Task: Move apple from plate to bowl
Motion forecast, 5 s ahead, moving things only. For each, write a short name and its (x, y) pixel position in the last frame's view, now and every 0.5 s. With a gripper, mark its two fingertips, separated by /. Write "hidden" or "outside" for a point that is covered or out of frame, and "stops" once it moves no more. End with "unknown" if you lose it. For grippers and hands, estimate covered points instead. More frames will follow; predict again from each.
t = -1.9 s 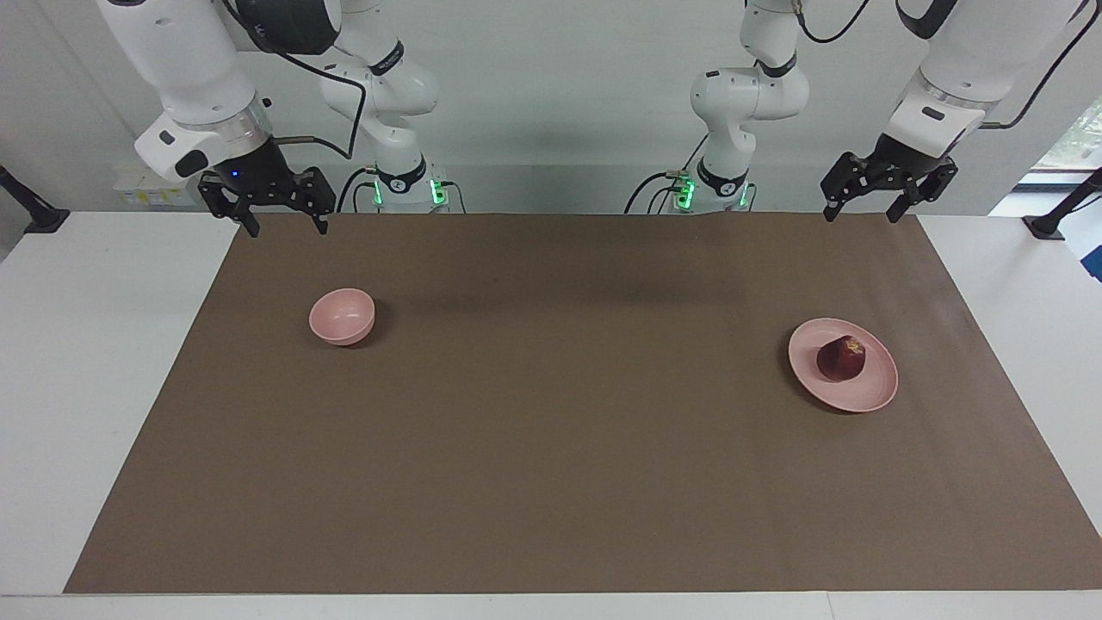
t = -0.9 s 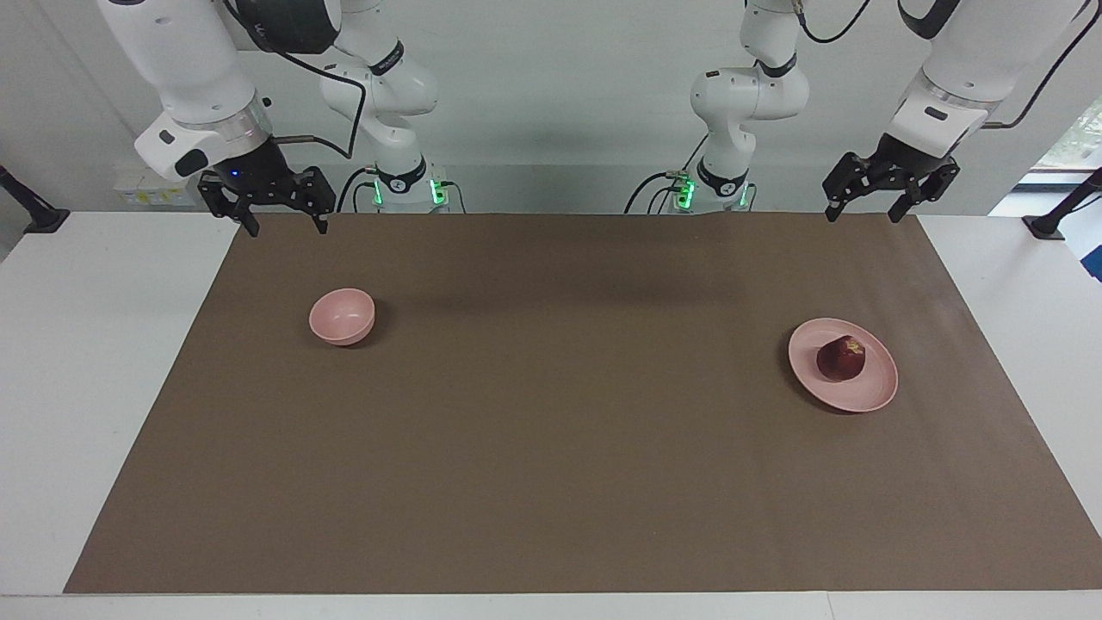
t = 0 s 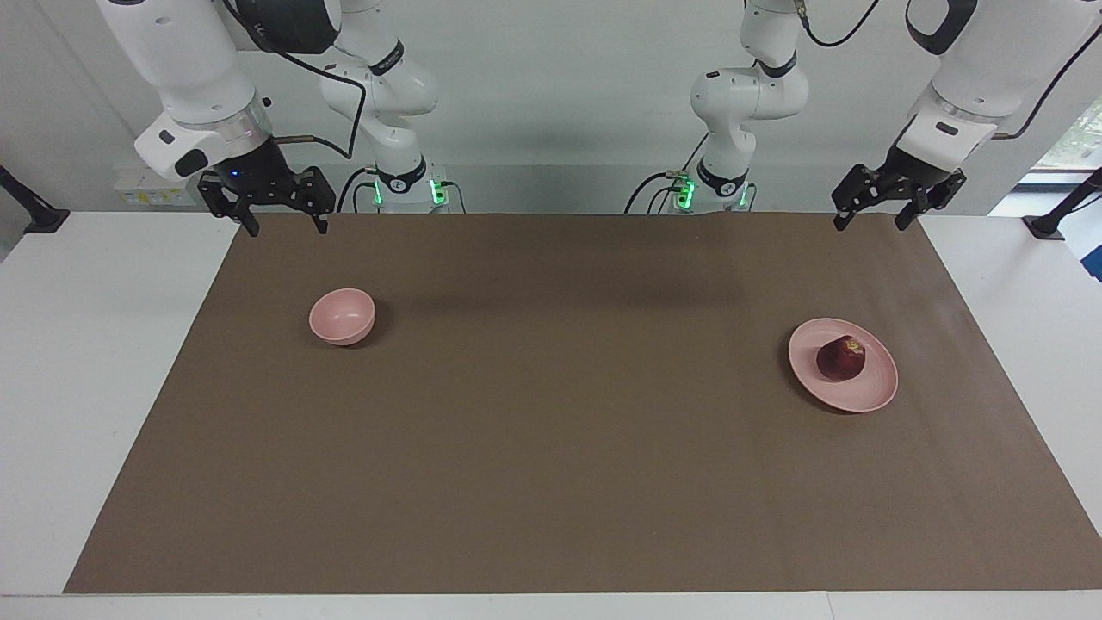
dark red apple: (840, 358) (840, 358) (840, 358) (840, 358) (839, 357) (842, 356) (850, 356) (836, 345) (799, 307) (764, 279) (725, 263)
robot's left gripper: (842, 227)/(899, 226) (860, 273)/(915, 270) (853, 343)/(902, 340) (828, 368)/(872, 365) (820, 363)/(861, 360) (819, 357)/(853, 355) (833, 358)/(867, 358) (816, 342)/(847, 345) (781, 298)/(806, 310) (750, 270)/(766, 289) (713, 248)/(725, 273)
robot's right gripper: (258, 231)/(321, 229) (259, 229)/(323, 227) (256, 228)/(320, 226) (259, 229)/(323, 226) (266, 228)/(329, 225) (335, 217)/(387, 215) (432, 203)/(471, 209) (476, 201)/(507, 218) (530, 236)/(547, 268) (611, 238)/(615, 281) (641, 232)/(639, 278)

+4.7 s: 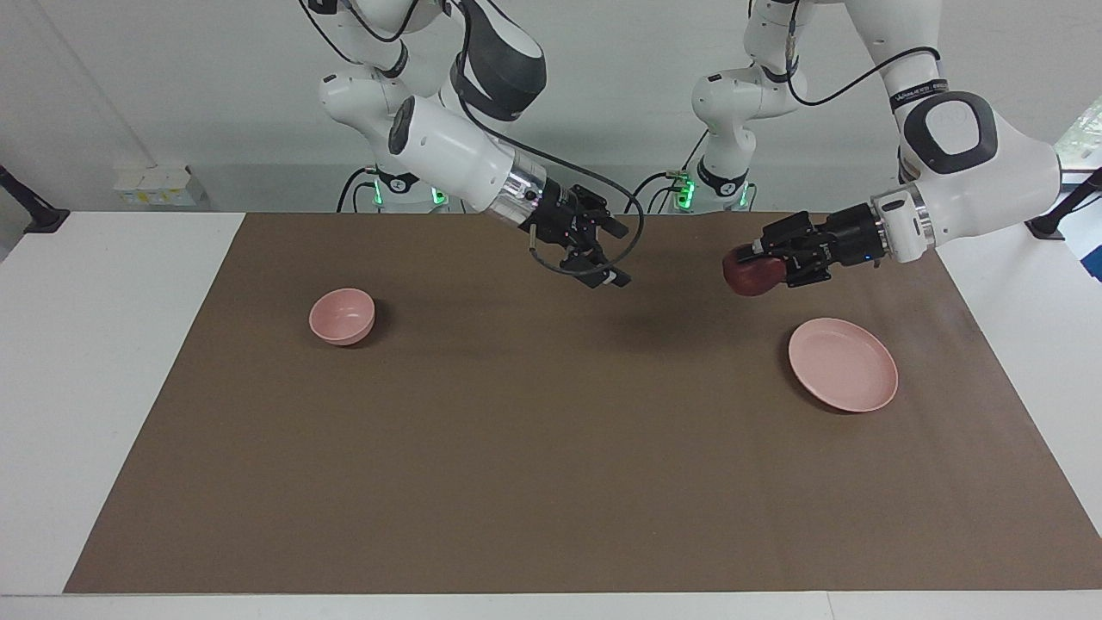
dark red apple: (752, 270) (711, 259) (687, 260) (676, 259) (675, 257) (678, 253) (651, 258) (573, 263) (483, 275) (399, 289) (347, 299)
robot's left gripper: (740, 260)/(753, 281) (699, 247)/(712, 272) (673, 246)/(688, 273) (657, 245)/(673, 273) (656, 244)/(673, 272) (655, 238)/(679, 271) (681, 231)/(712, 262) (740, 255)/(788, 272) (792, 264)/(851, 268) (822, 233)/(886, 234) (829, 230)/(891, 232)
robot's right gripper: (623, 235)/(626, 279) (651, 235)/(650, 280) (658, 245)/(659, 289) (664, 241)/(667, 284) (666, 249)/(669, 281) (669, 247)/(673, 278) (645, 254)/(648, 285) (558, 264)/(567, 290) (465, 281)/(484, 299) (374, 294)/(406, 305) (331, 302)/(370, 312)

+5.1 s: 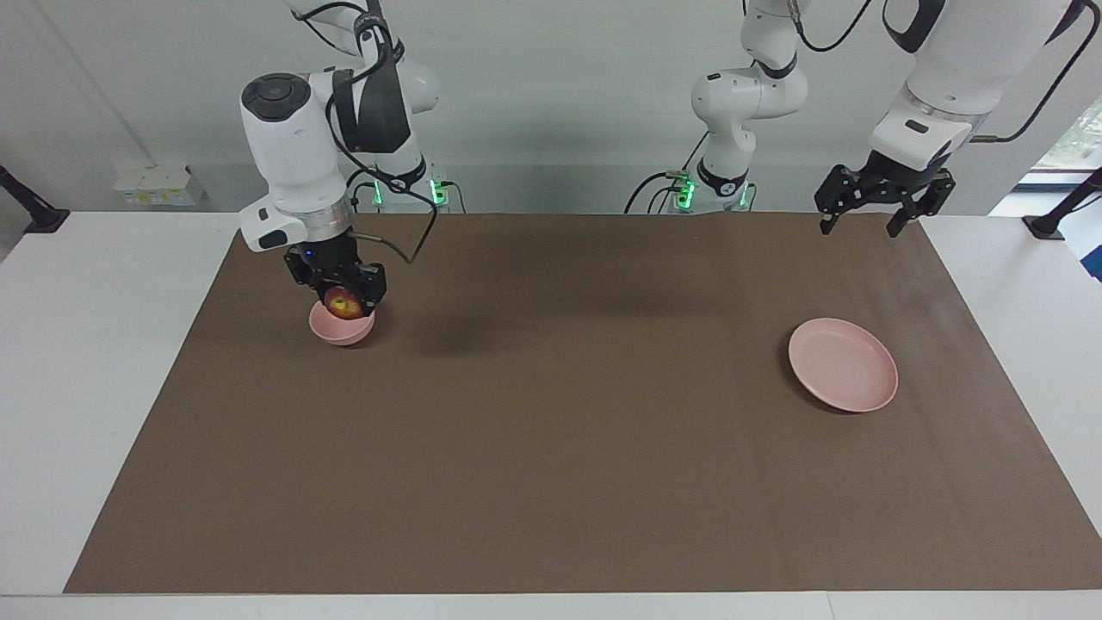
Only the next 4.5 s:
robot's left gripper: (828, 230)/(891, 231) (841, 231)/(902, 230) (839, 230)/(900, 230) (846, 230)/(907, 230) stops
robot's right gripper: (329, 303)/(367, 312) (325, 308)/(358, 318) (322, 321)/(353, 328) (301, 307)/(348, 317) (278, 281)/(333, 285) (248, 222)/(308, 228) stops

